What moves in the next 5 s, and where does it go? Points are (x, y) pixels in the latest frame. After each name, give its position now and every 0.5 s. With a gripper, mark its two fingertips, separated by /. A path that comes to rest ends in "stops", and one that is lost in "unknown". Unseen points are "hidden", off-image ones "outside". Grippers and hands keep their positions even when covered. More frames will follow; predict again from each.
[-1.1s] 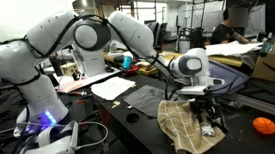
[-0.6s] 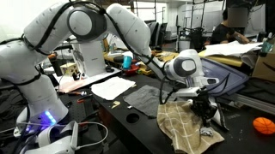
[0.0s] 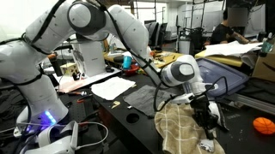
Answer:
tan checkered towel: (185, 130) (188, 132) (191, 133) (196, 134) (201, 135) (204, 136) stops
gripper: (211, 138)/(211, 138) (221, 152)/(220, 152) outside outside outside (251, 148)/(247, 144) (239, 124)/(225, 117) (220, 102)/(205, 96) (200, 88)/(183, 85) (175, 74)/(158, 71) (152, 65)/(136, 61)

